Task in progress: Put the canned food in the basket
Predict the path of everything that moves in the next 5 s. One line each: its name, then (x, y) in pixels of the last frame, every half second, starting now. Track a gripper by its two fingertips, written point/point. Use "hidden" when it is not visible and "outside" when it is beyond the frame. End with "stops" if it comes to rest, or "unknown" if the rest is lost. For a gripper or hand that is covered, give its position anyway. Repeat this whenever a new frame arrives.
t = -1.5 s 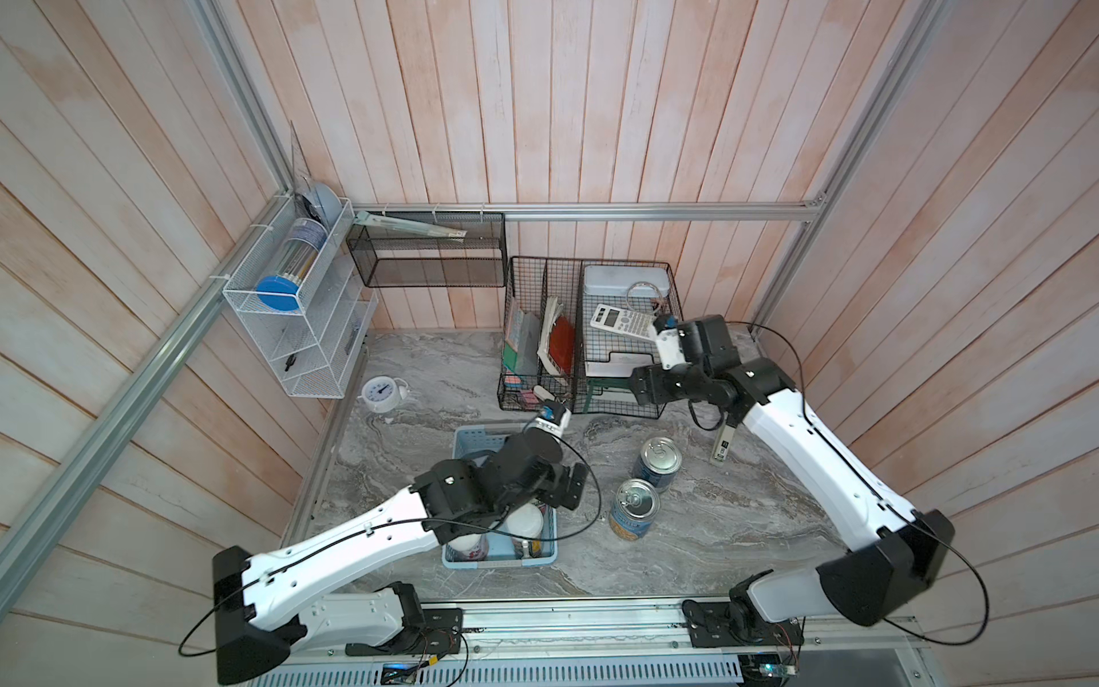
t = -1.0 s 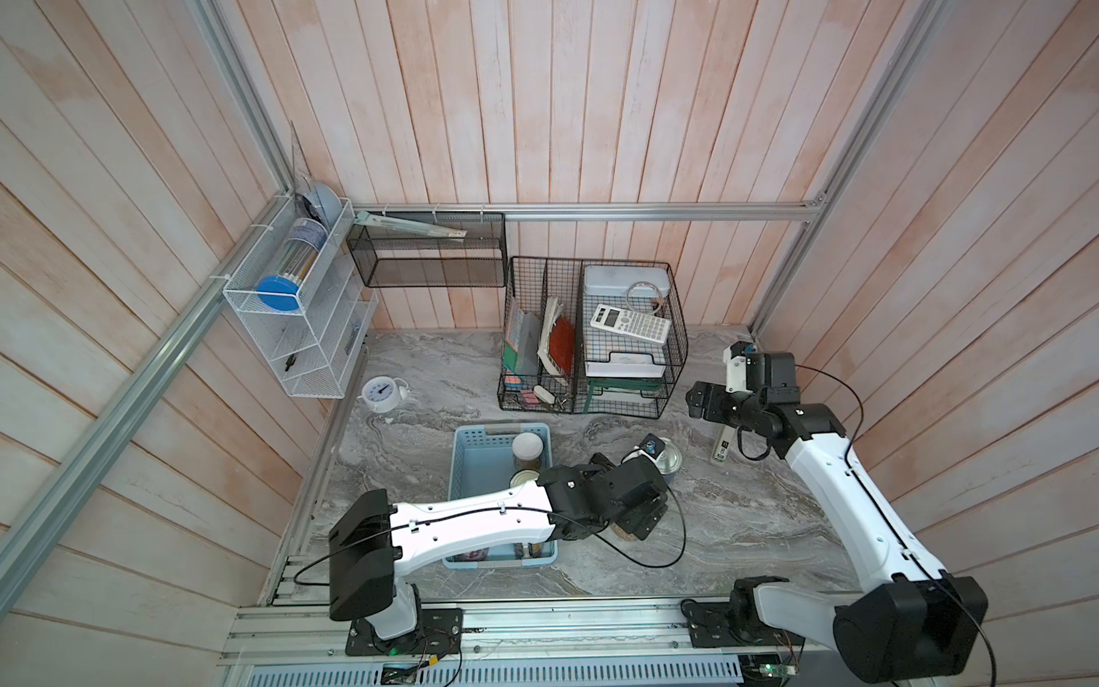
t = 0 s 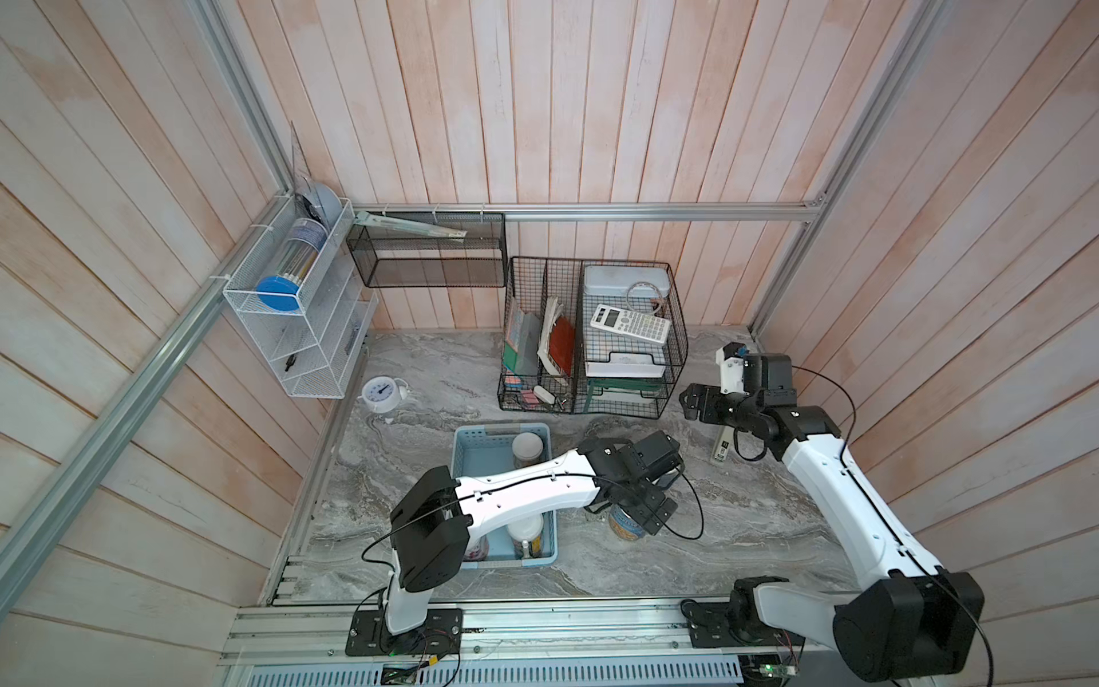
blue and orange labelled can: (634, 508) (634, 508) (634, 508) (622, 505) (594, 483) (549, 424) (479, 420) (479, 432) (480, 434) (485, 448) (479, 453)
robot's left gripper: (624, 483)/(662, 516) (623, 482)/(661, 514) (619, 491)/(655, 523) (617, 492)/(649, 520) (587, 474)/(622, 501) (520, 400)/(560, 414) (459, 419)/(499, 426) (458, 431)/(497, 436) (460, 435)/(499, 437) (463, 447)/(502, 450) (462, 452)/(499, 456)
robot's right gripper: (681, 397)/(719, 402) (679, 396)/(717, 401) (677, 398)/(715, 402) (676, 399)/(713, 402) (674, 398)/(711, 401) (672, 400)/(708, 402) (668, 402)/(704, 403) (666, 403)/(701, 403) (664, 404)/(700, 404) stops

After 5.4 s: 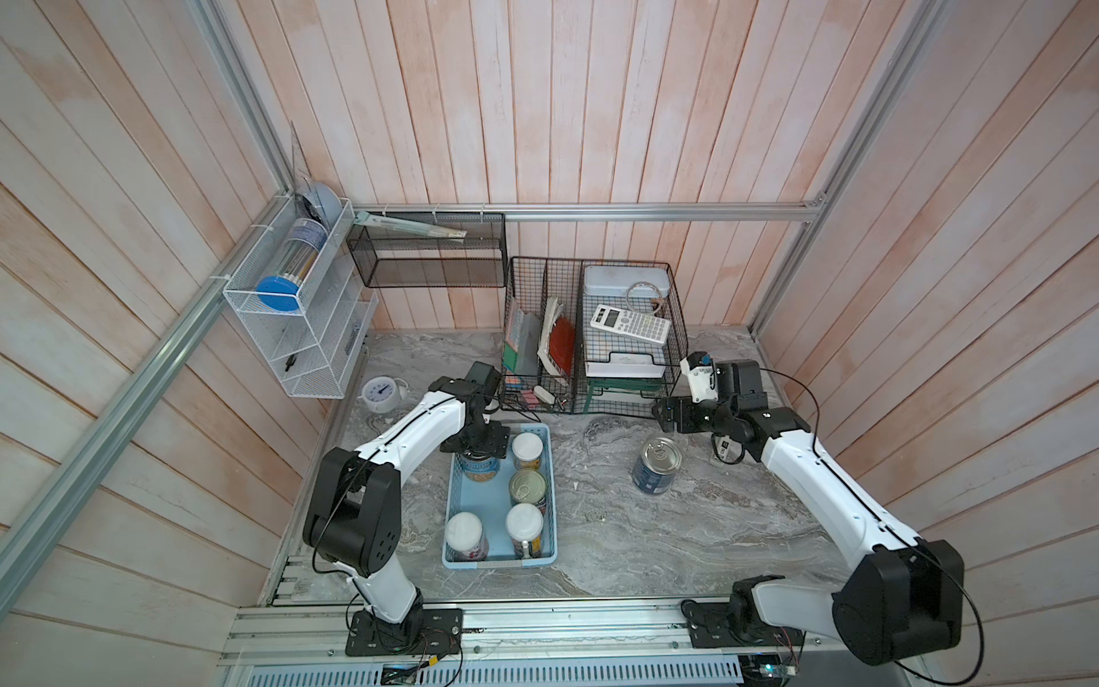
dark blue labelled can: (656, 464) (656, 464) (656, 464) (656, 464) (640, 467) (619, 471) (608, 474) (608, 474) (607, 474) (604, 474) (570, 423)
robot's left gripper: (461, 448)/(500, 453) (454, 417)/(497, 422) (575, 403)/(618, 431) (623, 422)/(661, 455) (588, 419)/(628, 448) (576, 430)/(616, 457) (583, 448)/(621, 477) (593, 458)/(627, 488) (596, 460)/(627, 487) (593, 459)/(622, 485) (556, 404)/(594, 426)
robot's right gripper: (653, 410)/(688, 408) (655, 409)/(691, 407) (673, 405)/(711, 410) (666, 430)/(699, 438) (638, 443)/(661, 452) (600, 448)/(620, 456) (651, 411)/(674, 421) (654, 414)/(678, 423) stops

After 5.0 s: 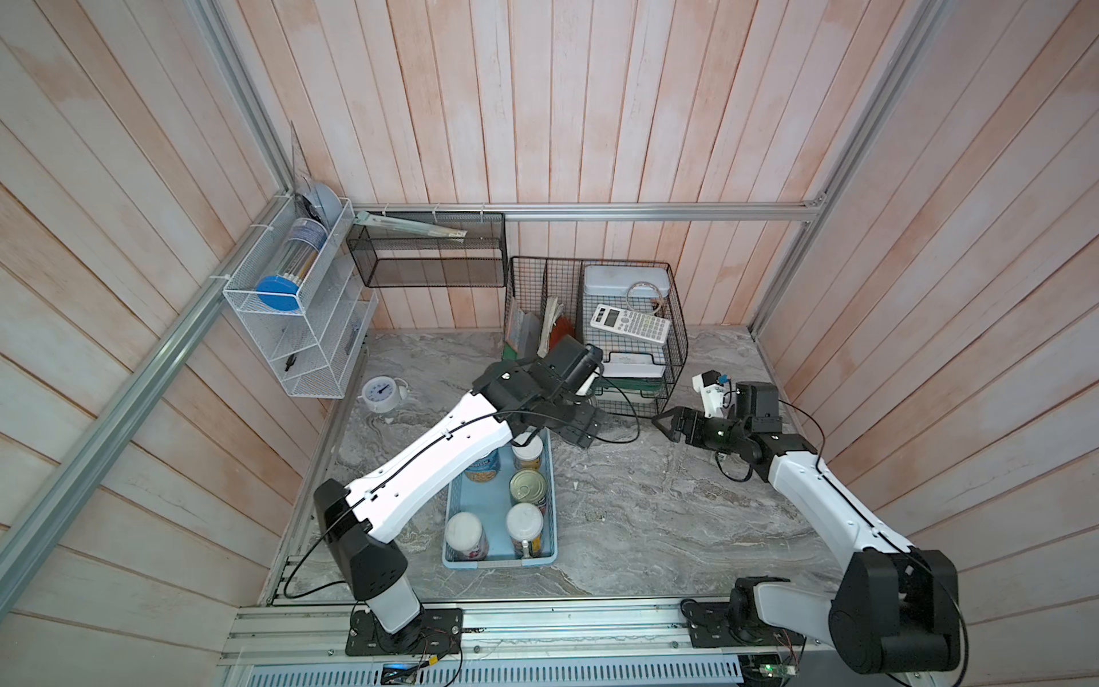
dark blue labelled can: (570, 423) (489, 445) (485, 454) (484, 458) (483, 460) (479, 473) (479, 484) stops
robot's left gripper: (556, 404)/(594, 426) (471, 435)/(511, 448) (461, 447)/(502, 457) (461, 449)/(502, 457) (460, 453)/(501, 459) (453, 469)/(495, 475) (454, 480)/(495, 486) (457, 479)/(497, 485) (456, 482)/(496, 488) (454, 472)/(499, 478) (424, 414)/(474, 411)

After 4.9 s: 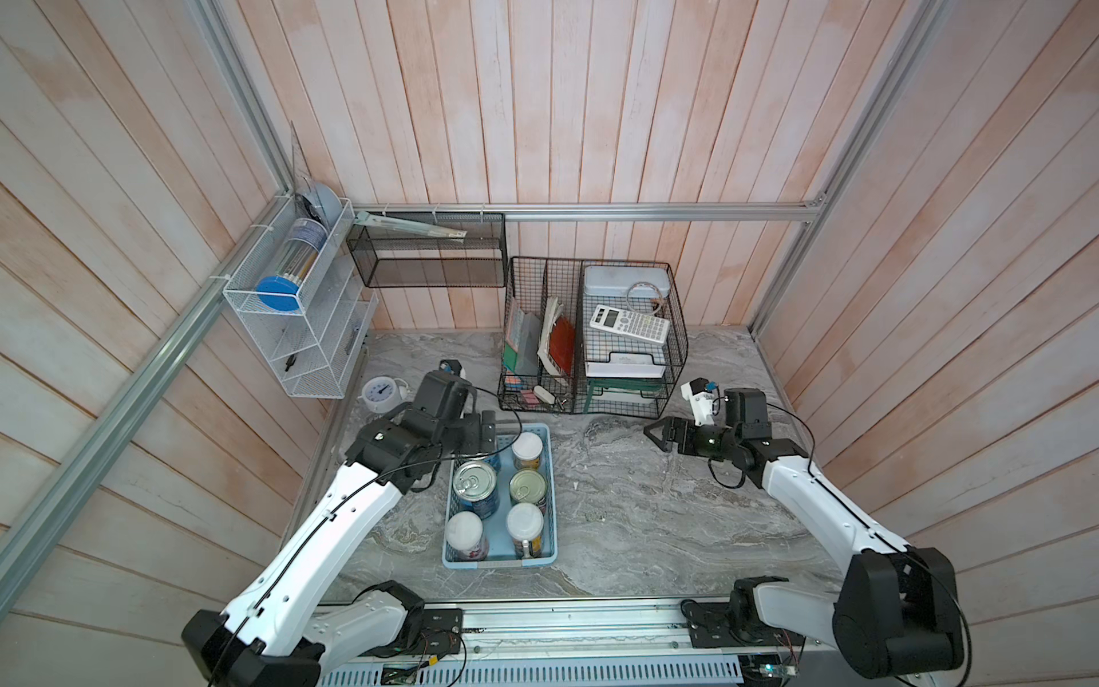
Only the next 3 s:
robot's left gripper: (440, 424)/(489, 425) (361, 435)/(404, 411) (349, 447)/(389, 421) (353, 450)/(392, 425) (367, 433)/(408, 415) (377, 426)/(418, 411) (377, 426)/(418, 411)
robot's right gripper: (645, 430)/(671, 434) (671, 407)/(709, 411) (706, 420)/(751, 428) (705, 432)/(751, 439) (706, 430)/(751, 437) (712, 412)/(756, 421) (711, 413)/(755, 422)

